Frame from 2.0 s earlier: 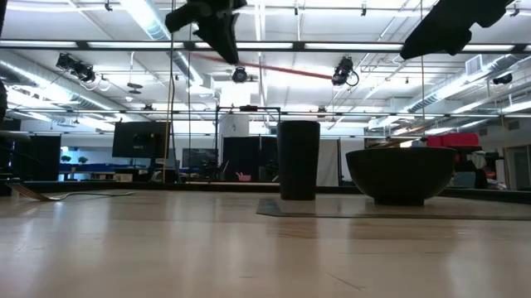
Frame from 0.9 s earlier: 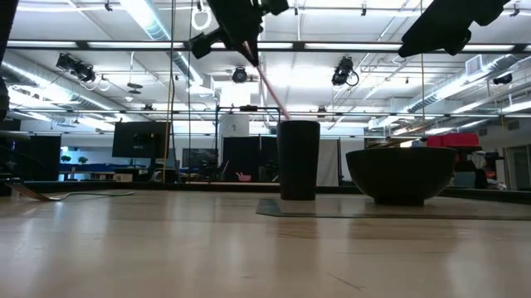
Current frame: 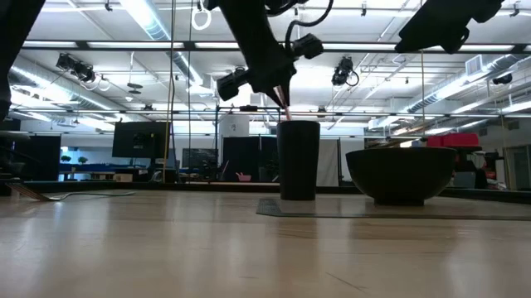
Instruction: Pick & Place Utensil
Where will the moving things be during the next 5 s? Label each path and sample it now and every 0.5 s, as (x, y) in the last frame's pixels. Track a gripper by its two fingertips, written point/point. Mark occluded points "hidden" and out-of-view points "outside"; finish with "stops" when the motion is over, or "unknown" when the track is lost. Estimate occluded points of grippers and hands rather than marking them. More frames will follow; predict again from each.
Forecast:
iridescent metal fork: (68, 194) (68, 194) (68, 194) (68, 194) (68, 194) (68, 194) (68, 194) (109, 157) (160, 109) (195, 84) (211, 98)
robot's left gripper: (287, 102)/(283, 104) (296, 93)/(280, 104) (192, 73)/(175, 72) (137, 78)/(133, 74) (76, 158)/(82, 164) (73, 190)/(87, 195) (72, 197)/(80, 199) (86, 183)/(87, 183) (167, 108)/(167, 108) (195, 90)/(195, 90) (214, 105)/(214, 106)
robot's right gripper: (401, 38)/(397, 50) (401, 39)/(398, 51) (391, 40)/(390, 52) (382, 34)/(380, 47) (380, 32)/(378, 44) (373, 37)/(372, 48) (372, 36)/(371, 47) (368, 27)/(367, 40) (312, 24)/(316, 41) (268, 25)/(273, 45) (266, 45)/(273, 63)

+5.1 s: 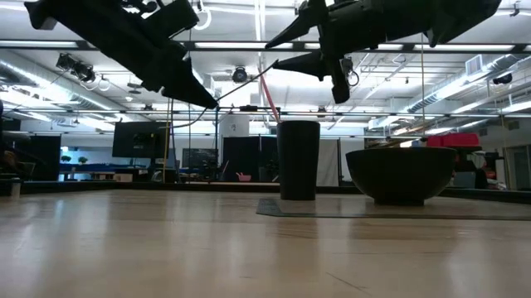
iridescent metal fork: (216, 101) (218, 97) (215, 89) (289, 96) (363, 103) (395, 116) (400, 134) (405, 153) (411, 153) (412, 150) (403, 157)
robot's left gripper: (216, 105)/(216, 105) (219, 100)/(220, 100) (222, 95)/(223, 95) (190, 35)/(188, 27) (168, 16)/(161, 2) stops
robot's right gripper: (267, 46)/(273, 64) (271, 54)/(276, 65) (272, 61)/(273, 61) (301, 37)/(301, 38) (400, 57)/(400, 57) (413, 78)/(413, 79) (417, 115)/(417, 115) (424, 129)/(424, 129) (430, 124)/(430, 124) (431, 120)/(431, 120) (428, 130)/(428, 131)

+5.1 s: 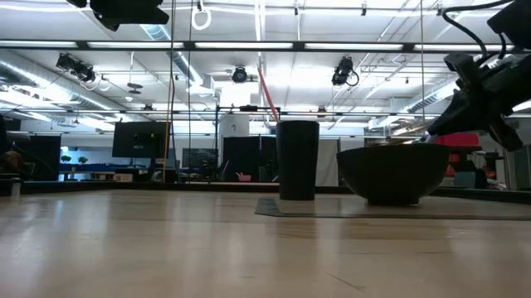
iridescent metal fork: (401, 159) (405, 159) (408, 159) (412, 160) (412, 160) (412, 160) (414, 160) (423, 160) (449, 164) (451, 163) (448, 160)
dark bowl: (393, 173) (393, 174) (393, 174) (393, 175) (393, 175) (393, 175) (394, 175) (396, 173) (405, 170) (411, 170) (413, 173)
robot's left gripper: (168, 18)/(162, 4) (168, 18)/(162, 4) (168, 18)/(162, 4) (168, 18)/(162, 4) (172, 24)/(168, 9) (175, 24)/(172, 8) stops
robot's right gripper: (429, 133)/(429, 133) (431, 133)/(432, 135) (430, 131)/(437, 141) (431, 96)/(441, 113) (385, 60)/(384, 79) (425, 114)/(413, 122) (418, 140)/(408, 142) (440, 155)/(433, 155) (433, 154)/(431, 154) (426, 135)/(425, 136) (445, 158)/(444, 158)

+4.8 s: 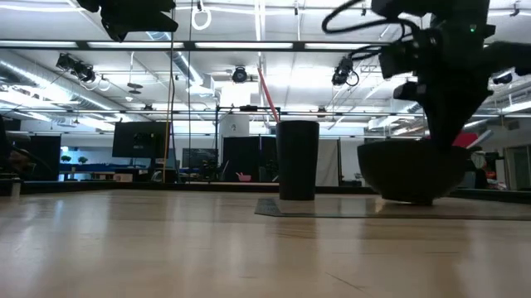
metal spoon: hidden hidden hidden hidden hidden hidden hidden hidden (171, 160) (278, 164) (289, 183)
robot's left gripper: (177, 26)/(175, 9) (177, 26)/(174, 7) (175, 24)/(170, 4) outside outside outside outside outside (183, 161)/(182, 161) (274, 180)/(274, 180) (285, 185)/(287, 186)
robot's right gripper: (439, 150)/(439, 150) (441, 152)/(438, 152) (446, 152)/(433, 151) (370, 68)/(362, 76) (312, 40)/(312, 45) (307, 31)/(308, 38) (307, 31)/(307, 38) (307, 28)/(308, 36) (322, 22)/(317, 35) (372, 46)/(363, 59) (367, 72)/(357, 83)

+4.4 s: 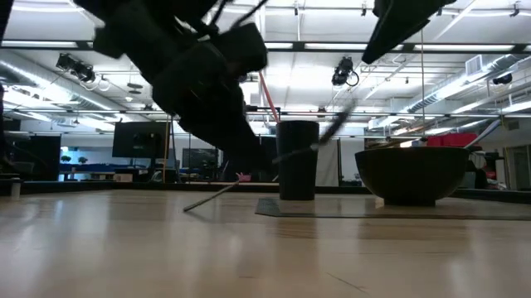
metal spoon: (276, 161) (287, 180) (297, 199) (301, 206) (301, 206) (305, 191) (312, 165) (318, 140) (369, 87) (389, 104) (381, 148)
robot's left gripper: (267, 169)/(267, 169) (286, 184)/(287, 185) (234, 114)/(231, 113) (179, 83)/(176, 79) (180, 95)/(177, 90) stops
robot's right gripper: (374, 51)/(366, 63) (368, 69)/(357, 81) (317, 88)/(313, 98) (282, 176)/(280, 176) (306, 204)/(301, 201) (306, 210)/(304, 209) (305, 215)/(304, 214) (300, 170)/(300, 170) (356, 64)/(356, 65) (381, 95)/(382, 95) (374, 153)/(375, 153)

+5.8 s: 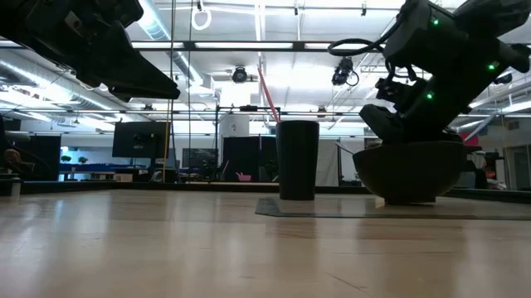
robot's left gripper: (180, 95)/(177, 90) (180, 95)/(177, 90) (177, 95)/(172, 89) (195, 91)/(193, 84) (230, 60)/(227, 52) (204, 31)/(201, 24) (188, 42)/(184, 36) (150, 34)/(146, 27) (143, 55)/(139, 48) (141, 75)/(136, 69) (143, 77)/(139, 72)
robot's right gripper: (375, 169)/(377, 169) (373, 164)/(379, 164) (390, 131)/(394, 129) (314, 62)/(314, 62) (333, 26)/(333, 26) outside outside outside (455, 15)/(454, 15) (418, 73)/(417, 74) (430, 66)/(428, 67)

